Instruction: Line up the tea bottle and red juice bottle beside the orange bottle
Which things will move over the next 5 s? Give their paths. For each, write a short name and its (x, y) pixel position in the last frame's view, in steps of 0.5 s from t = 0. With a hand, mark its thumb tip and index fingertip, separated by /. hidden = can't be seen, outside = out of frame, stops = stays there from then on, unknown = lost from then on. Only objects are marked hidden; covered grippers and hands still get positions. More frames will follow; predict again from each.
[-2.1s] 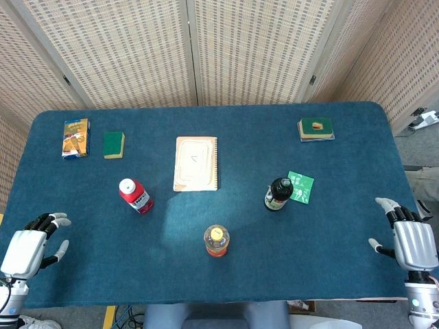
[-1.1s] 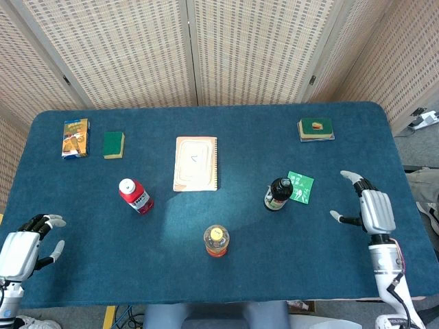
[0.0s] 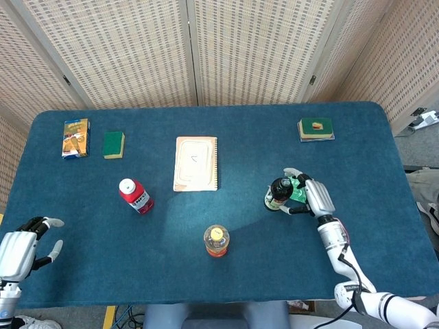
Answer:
dark tea bottle: (279, 194) (279, 195) (272, 199) (260, 219) (255, 233) (257, 237) (258, 241) stops
left robot hand: (60, 241)/(62, 223) (59, 241)/(61, 223) (59, 241)/(61, 223) (54, 239)/(56, 223) (50, 238)/(52, 224) (51, 239)/(53, 224) (52, 239)/(53, 225) (53, 239)/(53, 225) (54, 238)/(55, 224) (64, 233)/(65, 216) (80, 225)/(75, 200)
right robot hand: (281, 207)/(285, 170) (272, 204)/(279, 180) (269, 211)/(272, 184) (258, 233)/(256, 204) (254, 247)/(250, 218) (257, 251)/(251, 221) (257, 254)/(250, 224) (259, 255)/(251, 214) (271, 251)/(262, 202) (301, 249)/(293, 201) (323, 253)/(317, 205)

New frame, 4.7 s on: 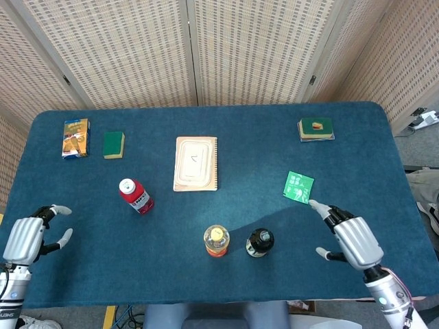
red juice bottle with white cap: (136, 196) (136, 196) (136, 196) (136, 196) (136, 196) (136, 196) (136, 196) (136, 196) (137, 197) (133, 206) (130, 221)
left robot hand: (71, 230)/(71, 212) (87, 222)/(78, 192) (100, 216)/(85, 175) (105, 214)/(89, 173) (118, 212)/(104, 172) (127, 210)/(114, 171) (137, 209)/(126, 170) (143, 206)/(134, 172) (143, 204)/(137, 180) (138, 214)/(136, 191) (135, 232)/(134, 206)
right robot hand: (317, 249)/(309, 202) (327, 255)/(322, 208) (335, 259)/(331, 213) stops

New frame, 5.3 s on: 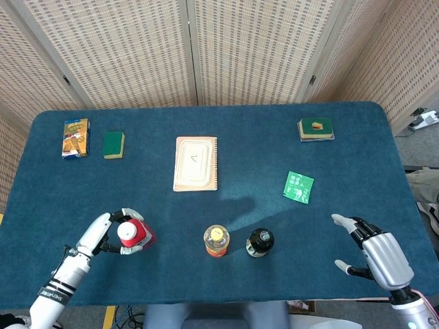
red juice bottle with white cap: (136, 234) (151, 241) (163, 243) (172, 244) (176, 246) stops
left robot hand: (141, 247)/(143, 219) (155, 254)/(158, 226) (167, 256)/(170, 228) (176, 258)/(179, 230) (181, 260)/(182, 233) (181, 259)/(182, 232) (180, 255)/(181, 229) (179, 257)/(178, 218) (172, 260)/(170, 211) (158, 266)/(158, 216) (121, 265)/(119, 216)
right robot hand: (336, 261)/(333, 216) (337, 261)/(334, 215) (338, 261)/(335, 215) (339, 261)/(336, 215) (339, 262)/(335, 216) (339, 262)/(335, 216) (339, 262)/(335, 216) (339, 262)/(336, 216) (340, 261)/(337, 215) (342, 260)/(340, 213) (351, 256)/(349, 210)

